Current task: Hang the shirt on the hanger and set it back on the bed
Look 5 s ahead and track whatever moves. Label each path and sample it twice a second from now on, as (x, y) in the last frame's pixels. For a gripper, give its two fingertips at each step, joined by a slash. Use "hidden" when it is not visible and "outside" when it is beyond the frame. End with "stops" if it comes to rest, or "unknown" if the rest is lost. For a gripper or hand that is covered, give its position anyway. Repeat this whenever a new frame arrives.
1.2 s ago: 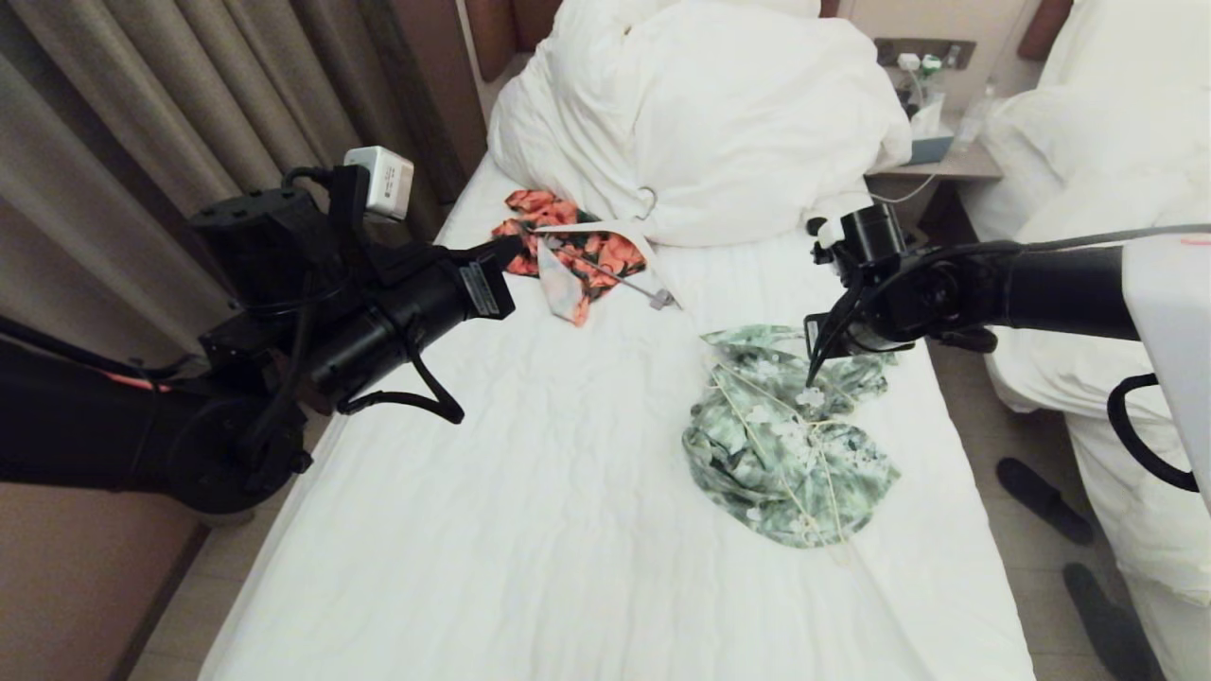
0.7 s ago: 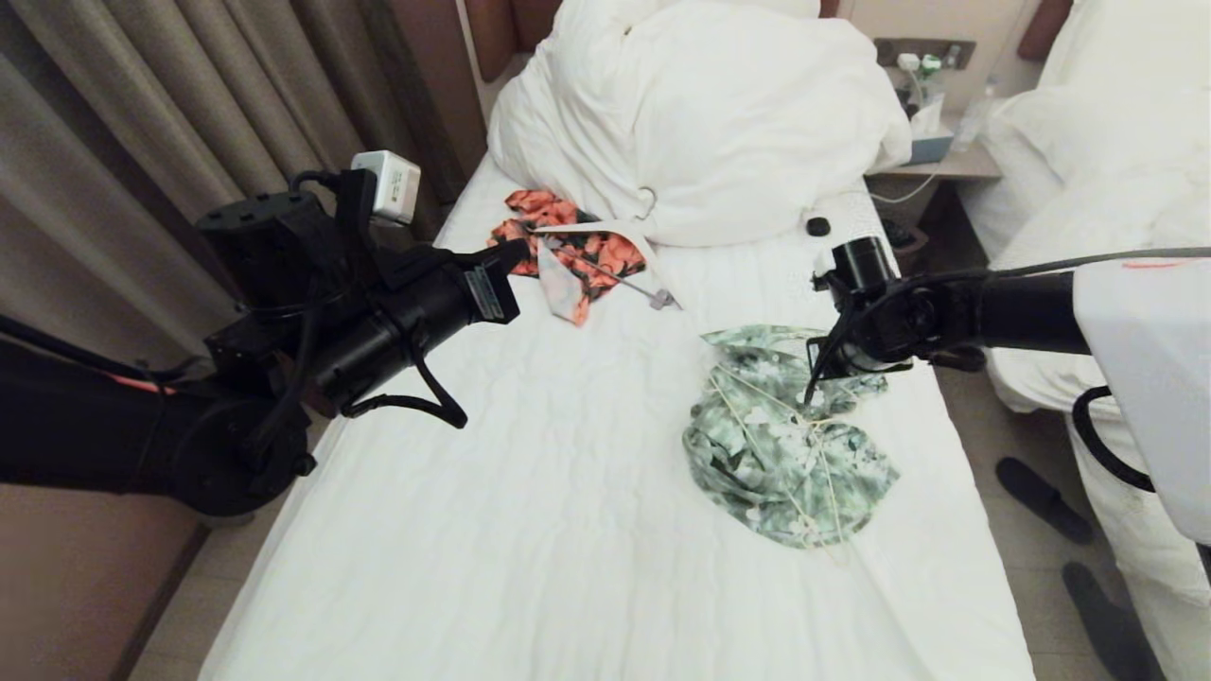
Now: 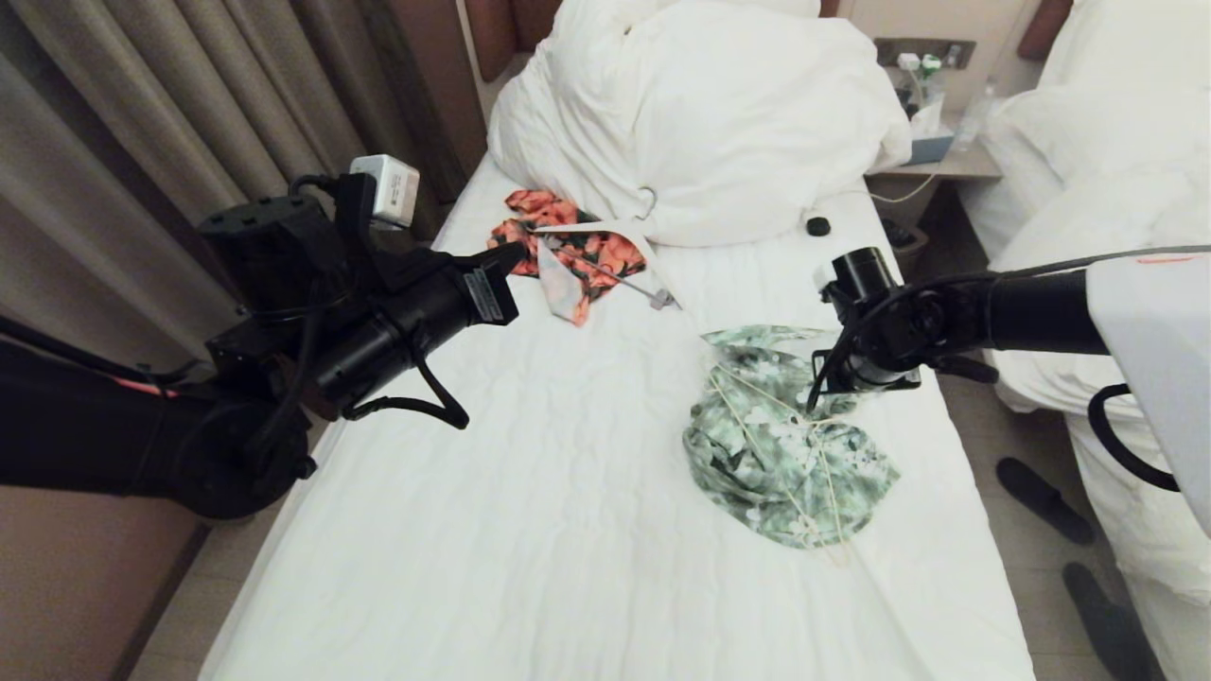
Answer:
robot's left gripper: (520, 252)/(521, 252) (470, 299)/(471, 299) (382, 343)/(384, 343) (137, 365)/(140, 365) outside outside outside outside outside outside outside
robot's right gripper: (841, 376)/(842, 376) (880, 390)/(882, 390) (1008, 431)/(1010, 431) outside outside outside outside outside outside outside outside

